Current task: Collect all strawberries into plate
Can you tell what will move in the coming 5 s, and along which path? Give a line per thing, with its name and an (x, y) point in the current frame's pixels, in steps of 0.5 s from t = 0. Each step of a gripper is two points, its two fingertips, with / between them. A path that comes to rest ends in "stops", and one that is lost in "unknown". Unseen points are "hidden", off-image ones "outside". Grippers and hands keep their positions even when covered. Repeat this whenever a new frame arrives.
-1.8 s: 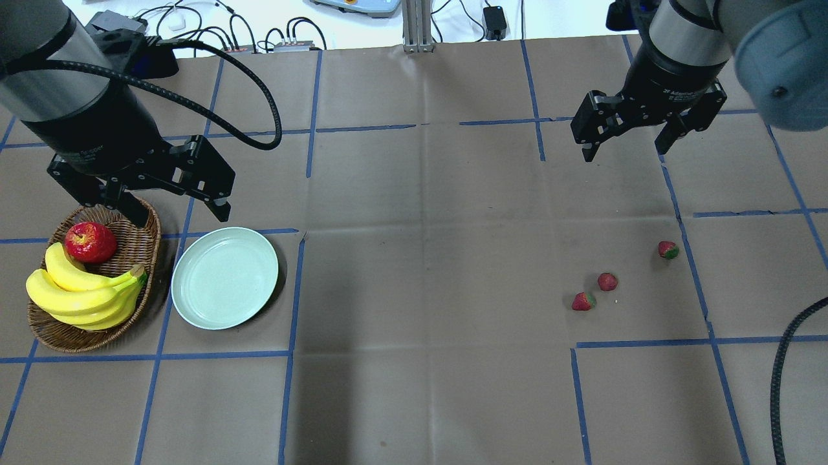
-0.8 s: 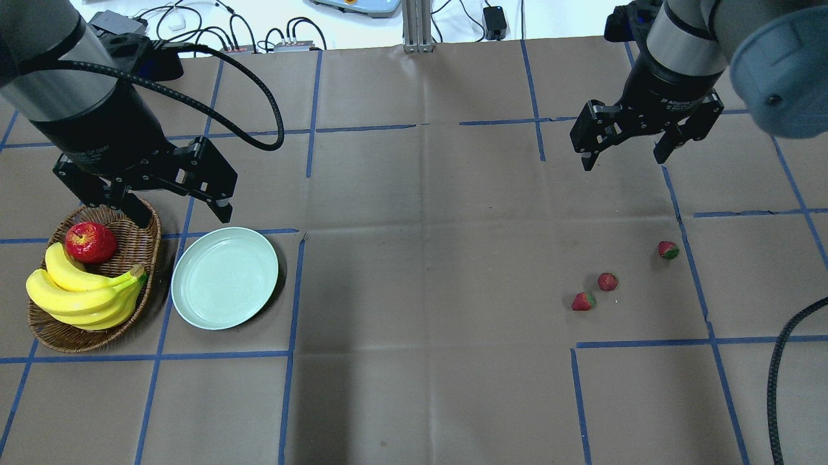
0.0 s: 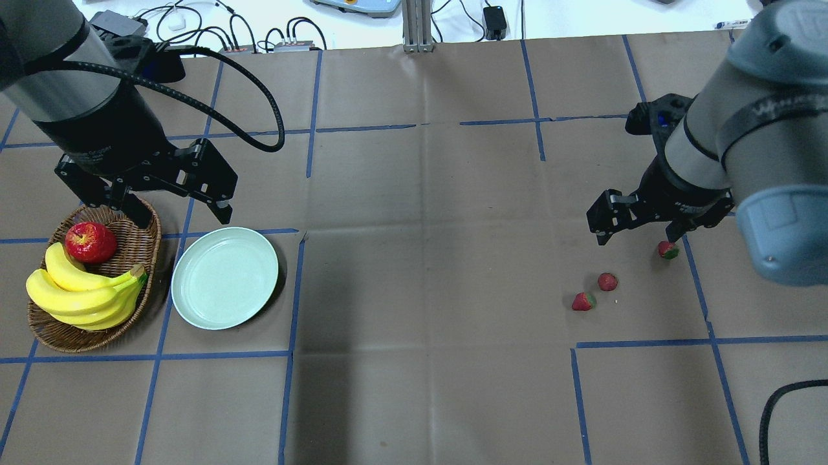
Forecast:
red strawberry: (583, 302) (583, 302) (583, 302) (583, 302) (583, 302) (583, 301) (583, 299) (583, 296) (589, 257) (533, 211) (430, 204)
robot's right gripper: (602, 237)/(666, 236) (579, 280)/(635, 279) (564, 304)/(614, 306) (559, 304)/(608, 308) (559, 296)/(605, 299) (561, 297)/(605, 299) (571, 298)/(591, 300) (573, 294)/(591, 296) (579, 260)/(598, 261) (532, 207)/(552, 207) (414, 200)/(432, 201)

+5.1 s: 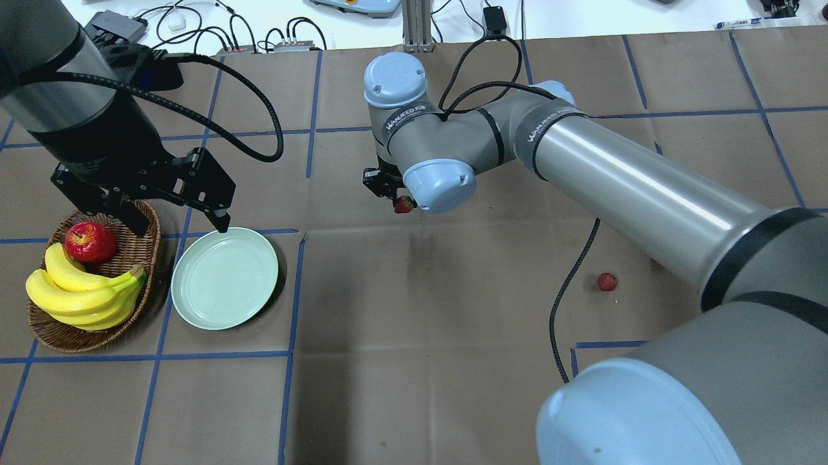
red strawberry: (405, 204) (410, 215) (414, 223) stops
red strawberry: (607, 282) (607, 282) (607, 282) (607, 282) (607, 282) (607, 282) (607, 282) (607, 281) (607, 281) (610, 270) (623, 234)
robot's left gripper: (151, 230)/(226, 225) (154, 234)/(227, 229) (156, 239)/(229, 235) (177, 266)/(246, 261) (230, 246)/(289, 242) (322, 219)/(372, 219) (369, 219)/(415, 219) (387, 227)/(429, 228) (393, 228)/(431, 229) (399, 228)/(426, 228) (401, 226)/(425, 226)
robot's right gripper: (401, 202)/(418, 203) (403, 211)/(420, 212) (409, 219)/(428, 220) (413, 191)/(461, 194) (517, 180)/(572, 180) (598, 229)/(653, 231) (586, 273)/(636, 275) (582, 278)/(630, 281) (588, 279)/(620, 281) (596, 275)/(612, 276) (610, 233)/(628, 234)

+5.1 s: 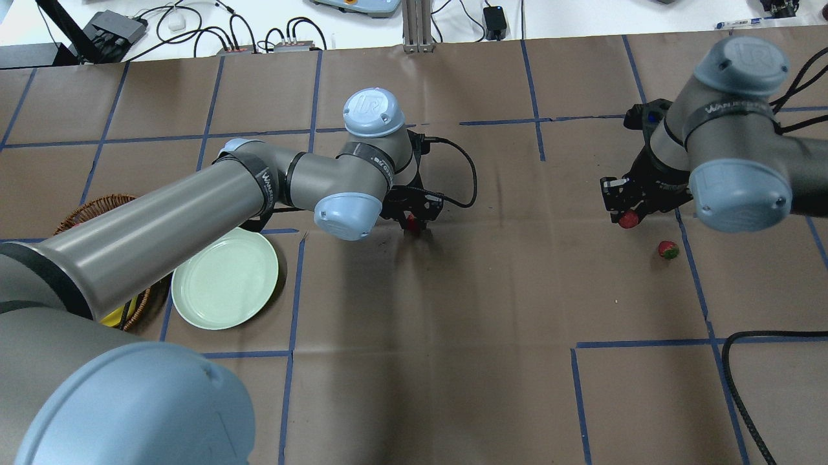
red strawberry: (413, 221) (383, 206) (300, 226) hidden hidden hidden hidden hidden (198, 270) stops
red strawberry: (629, 220) (604, 201) (550, 183) (496, 198) (441, 213) (419, 220) stops
robot's left gripper: (403, 225)/(424, 225) (378, 206)/(396, 206) (284, 232)/(303, 236) (225, 270)/(243, 276) (205, 281)/(224, 287) (192, 273)/(231, 287) (207, 261)/(251, 272) (278, 240)/(324, 240) (350, 221)/(395, 217) (379, 218)/(423, 216) (388, 222)/(431, 220)
robot's right gripper: (613, 221)/(632, 222) (596, 201)/(614, 201) (532, 182)/(550, 181) (425, 192)/(441, 193) (412, 216)/(427, 217) (408, 214)/(435, 215) (422, 184)/(471, 187) (526, 159)/(579, 157) (636, 166)/(689, 160) (659, 219)/(707, 214) (644, 252)/(688, 247)

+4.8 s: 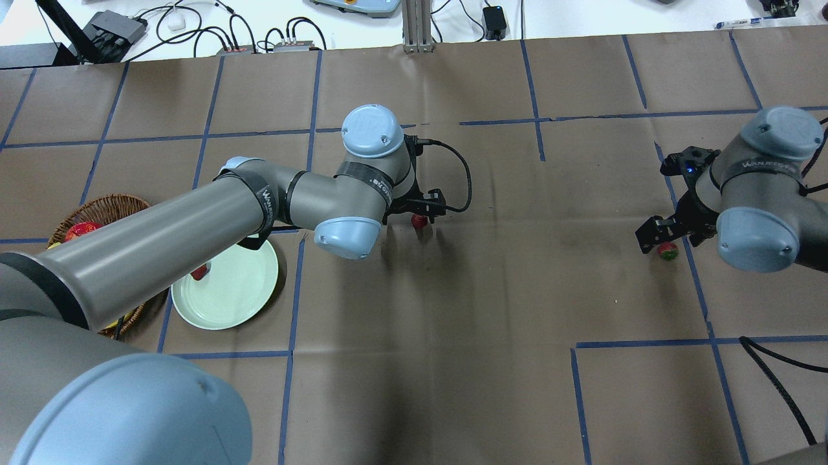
red strawberry: (420, 221) (417, 220) (409, 212) (380, 200) hidden hidden (204, 282) hidden hidden hidden hidden
red strawberry with green top: (668, 251) (668, 251) (668, 246) (667, 225) (634, 186) (546, 203) (458, 220) (425, 227) stops
robot's left gripper: (386, 221)/(429, 218) (398, 225)/(429, 222) (406, 218)/(421, 216) (346, 208)/(361, 210) (260, 239)/(276, 245) (220, 270)/(236, 275) (200, 267)/(241, 281) (202, 257)/(246, 272) (230, 239)/(275, 252) (287, 223)/(334, 226) (359, 212)/(405, 212)
robot's right gripper: (645, 248)/(691, 242) (646, 254)/(680, 250) (656, 246)/(674, 244) (663, 228)/(678, 225) (622, 181)/(639, 180) (504, 195)/(521, 196) (427, 221)/(442, 222) (415, 225)/(431, 226) (413, 189)/(451, 193) (495, 151)/(553, 155) (550, 177)/(620, 176)

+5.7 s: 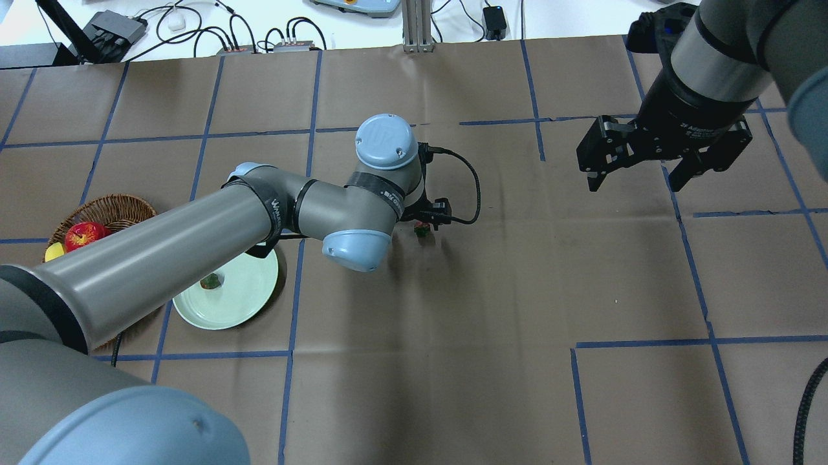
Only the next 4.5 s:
red strawberry with green top: (423, 229) (421, 228) (420, 227) hidden hidden hidden (223, 281) stops
robot's left gripper: (389, 224)/(433, 225) (396, 228)/(435, 228) (409, 228)/(427, 228) (380, 218)/(395, 220) (279, 244)/(294, 250) (232, 275)/(247, 281) (209, 269)/(247, 281) (213, 237)/(264, 245) (230, 198)/(294, 198) (207, 189)/(281, 187)
robot's right gripper: (593, 185)/(667, 186) (594, 186)/(668, 187) (600, 183)/(674, 183) (596, 177)/(669, 177) (593, 176)/(666, 176) (592, 172)/(664, 172) stops

